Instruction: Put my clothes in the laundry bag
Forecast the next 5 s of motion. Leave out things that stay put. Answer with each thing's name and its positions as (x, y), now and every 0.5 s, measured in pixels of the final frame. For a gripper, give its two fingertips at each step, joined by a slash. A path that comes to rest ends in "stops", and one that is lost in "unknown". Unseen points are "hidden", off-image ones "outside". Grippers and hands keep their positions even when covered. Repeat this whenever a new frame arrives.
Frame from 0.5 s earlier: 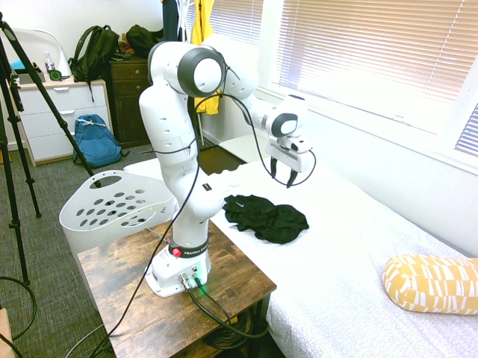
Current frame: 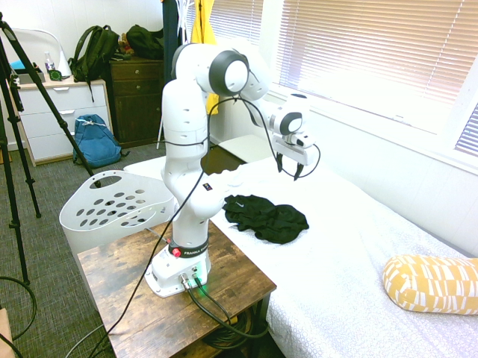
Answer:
black Nike garment: (267, 219) (267, 219) (267, 219) (267, 219) (267, 219) (267, 219) (267, 219) (265, 209) (258, 181) (202, 148) (170, 143)
gripper: (296, 180)/(282, 172) (290, 189)/(276, 182) (280, 209)/(268, 202) (277, 222)/(265, 215) (280, 221)/(270, 216) (278, 222)/(273, 220) (276, 222)/(276, 222) (284, 194)/(284, 194) (266, 138)/(266, 138) (220, 95)/(220, 95) (165, 87)/(165, 87)

